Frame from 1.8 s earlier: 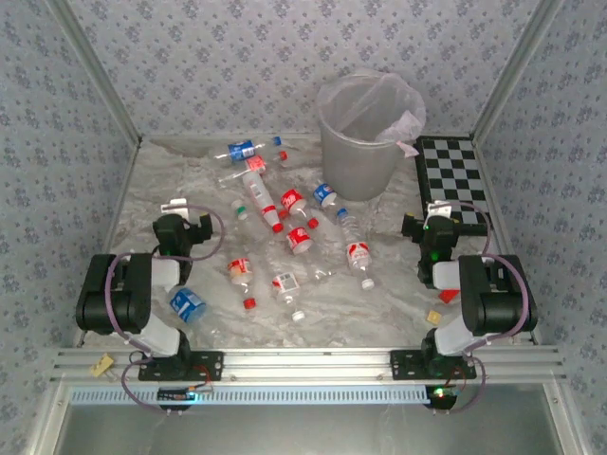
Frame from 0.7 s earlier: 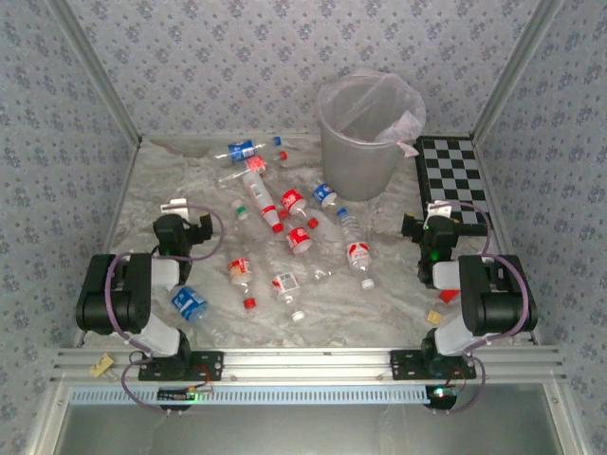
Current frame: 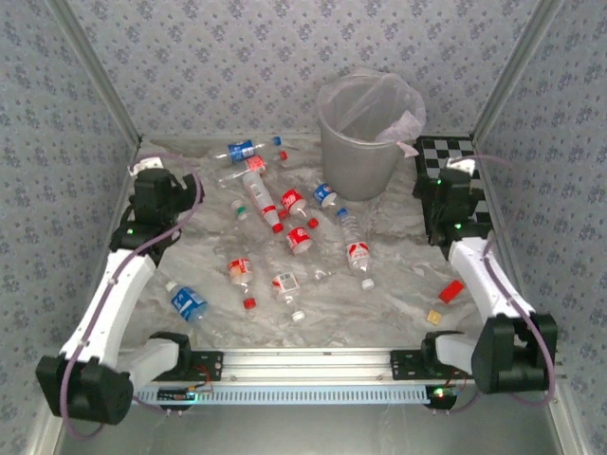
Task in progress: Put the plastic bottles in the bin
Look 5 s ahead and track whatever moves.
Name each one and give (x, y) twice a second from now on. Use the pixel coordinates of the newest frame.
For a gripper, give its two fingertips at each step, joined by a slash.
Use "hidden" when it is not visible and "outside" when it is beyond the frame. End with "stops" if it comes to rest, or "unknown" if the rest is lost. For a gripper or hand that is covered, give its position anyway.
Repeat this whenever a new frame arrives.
blue-label bottle with white cap: (195, 312) (195, 312) (197, 313) hidden hidden hidden (299, 205) (312, 200) (324, 193) (368, 119) (378, 114)
robot's left gripper: (153, 194)/(189, 180) (191, 279)/(223, 259) (190, 309)/(222, 289) (201, 321)/(229, 305) (212, 297)/(231, 285) (261, 218)/(264, 216) (302, 215)/(305, 215) (308, 224)/(312, 224) (303, 219)/(319, 222) (270, 224)/(293, 225) (244, 248)/(267, 243)
robot's right gripper: (429, 179)/(465, 189) (413, 213)/(448, 224) (408, 215)/(444, 224) (408, 216)/(443, 224) (402, 201)/(436, 211) (352, 186)/(375, 194) (305, 188)/(328, 194) (303, 187)/(317, 190) (319, 175)/(331, 178) (380, 90)/(394, 95) (387, 79)/(401, 82)

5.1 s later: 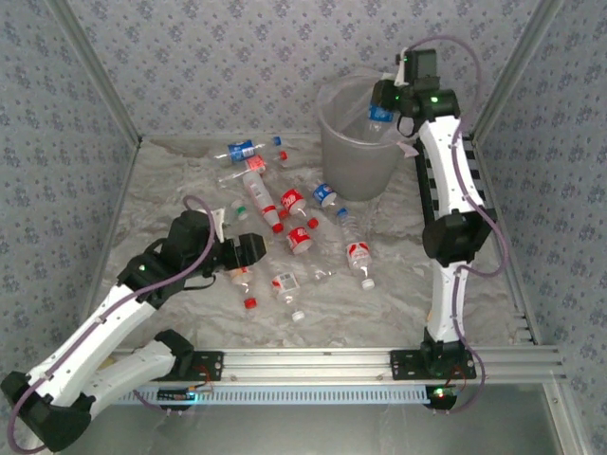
orange-red-label bottle with red cap: (240, 270) (240, 270) (240, 270) (240, 270) (239, 269) (237, 260) (239, 243) (242, 226) (265, 206) (300, 170) (336, 134)
robot's left gripper: (241, 251)/(264, 245) (237, 258)/(261, 251) (226, 268)/(257, 259) (223, 289)/(254, 278) (224, 300)/(252, 287) (223, 289)/(242, 279) (226, 284)/(237, 279) (229, 264)/(240, 260) (264, 258)/(274, 258) (277, 257)/(287, 260) (268, 244)/(297, 250)
robot's right gripper: (379, 93)/(393, 96) (352, 133)/(365, 131) (347, 147)/(373, 143) (359, 106)/(395, 104) (373, 138)/(409, 141) (379, 210)/(410, 214) (335, 222)/(365, 222) (321, 213)/(347, 212) (276, 207)/(301, 203) (277, 197)/(294, 195) (303, 153)/(321, 147)

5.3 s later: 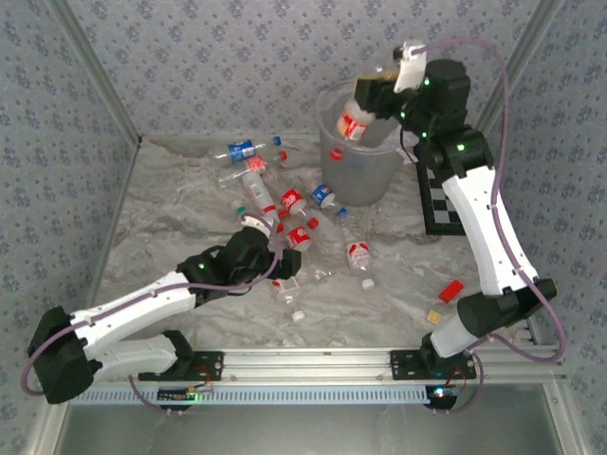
orange-red-label bottle with red cap: (358, 113) (365, 125) hidden hidden (370, 136) stops
white-label bottle with white cap: (285, 283) (285, 283) (285, 283) (285, 283) (285, 283) (287, 282) (294, 275) (304, 247) (316, 227) (325, 227) (340, 197)
robot's left gripper: (264, 249)/(296, 255) (258, 259)/(293, 263) (252, 259)/(287, 261) (251, 264)/(286, 265) (260, 284)/(293, 283) (272, 298)/(302, 298) (287, 291)/(305, 292) (294, 249)/(310, 253) (309, 243)/(323, 249) (316, 244)/(330, 251) (312, 244)/(338, 260)
robot's right gripper: (358, 81)/(378, 78) (363, 65)/(383, 60) (360, 123)/(376, 118) (357, 134)/(383, 126) (373, 89)/(414, 81) (358, 162)/(390, 159) (355, 168)/(384, 163) (313, 190)/(336, 188) (301, 188)/(325, 188) (316, 185)/(331, 186) (336, 162)/(348, 163)

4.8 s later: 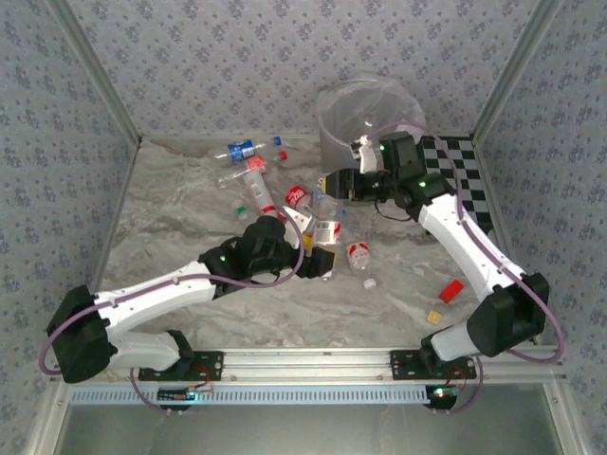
white-label bottle with white cap: (328, 227) (358, 153) (378, 95) (360, 107) (352, 135) stops
large red-label cola bottle: (307, 246) (307, 246) (307, 246) (307, 246) (307, 246) (307, 246) (307, 246) (307, 246) (309, 246) (307, 245) (304, 227)
robot's left gripper: (316, 244)/(335, 255) (297, 241)/(326, 253) (280, 252)/(310, 256) (276, 257)/(305, 260) (276, 260)/(305, 261) (286, 256)/(315, 254) (292, 261)/(321, 253) (301, 273)/(330, 262) (310, 274)/(339, 266) (310, 274)/(328, 272) (300, 258)/(317, 264)
robot's right gripper: (324, 185)/(337, 187) (364, 112)/(377, 111) (390, 54)/(404, 55) (356, 79)/(368, 79) (345, 124)/(354, 124) (337, 124)/(357, 125) (366, 98)/(397, 101) (380, 117)/(413, 121) (375, 157)/(405, 163) (361, 179)/(389, 182) (327, 191)/(352, 196)

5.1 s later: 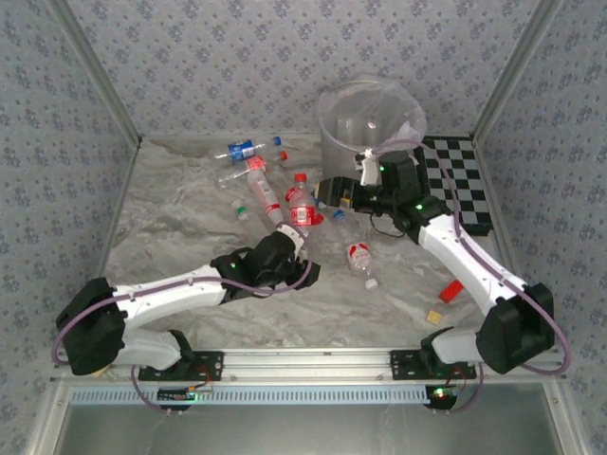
orange-red-label bottle with red cap: (371, 137) (371, 137) (371, 137) (371, 137) (371, 137) hidden hidden hidden hidden hidden (376, 153)
large red-label cola bottle: (303, 222) (311, 222) (322, 213) (352, 161) (373, 115) (360, 127) (350, 144) (347, 158) stops
gray bin with plastic liner: (367, 142) (367, 142) (367, 142) (367, 142) (367, 142) (366, 142) (366, 148) (367, 155) stops
robot's left gripper: (300, 260)/(316, 267) (307, 260)/(321, 270) (305, 264)/(319, 275) (270, 252)/(299, 264) (233, 262)/(261, 261) (233, 271)/(262, 268) (239, 265)/(268, 261) (238, 263)/(267, 258) (233, 262)/(262, 253) (236, 245)/(265, 232) (244, 237)/(274, 223)
robot's right gripper: (317, 191)/(340, 196) (301, 188)/(320, 190) (309, 189)/(318, 190) (356, 115)/(367, 114) (385, 42)/(399, 42) (359, 76)/(370, 76) (348, 114)/(357, 116) (342, 137)/(351, 138) (346, 127)/(370, 130) (376, 132)/(411, 135) (388, 216)/(421, 222)

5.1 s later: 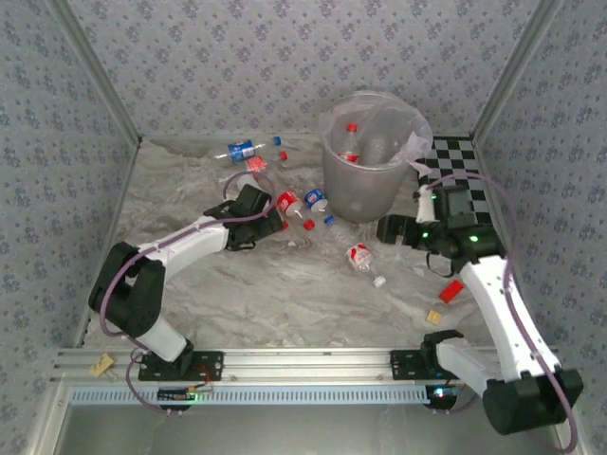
ribbed bottle with red-and-white label: (358, 254) (343, 241) (329, 228) (314, 222) (304, 227) (303, 235) (310, 240) (313, 241) (314, 241) (350, 178) (387, 115)
robot's left gripper: (244, 237)/(273, 223) (241, 231)/(269, 215) (269, 226)/(294, 215) (296, 230)/(321, 224) (300, 224)/(312, 221) (297, 232)/(311, 236) (309, 238)/(321, 245) (308, 236)/(318, 244) (307, 235)/(321, 246) (284, 225)/(310, 237) (266, 238)/(294, 245)
robot's right gripper: (381, 229)/(413, 234) (353, 266)/(375, 264) (346, 244)/(359, 243) (316, 239)/(326, 237) (306, 243)/(320, 239) (328, 202)/(356, 198) (310, 201)/(331, 199) (311, 201)/(328, 200) (314, 201)/(324, 201) (359, 121)/(370, 120) (393, 84)/(408, 84)

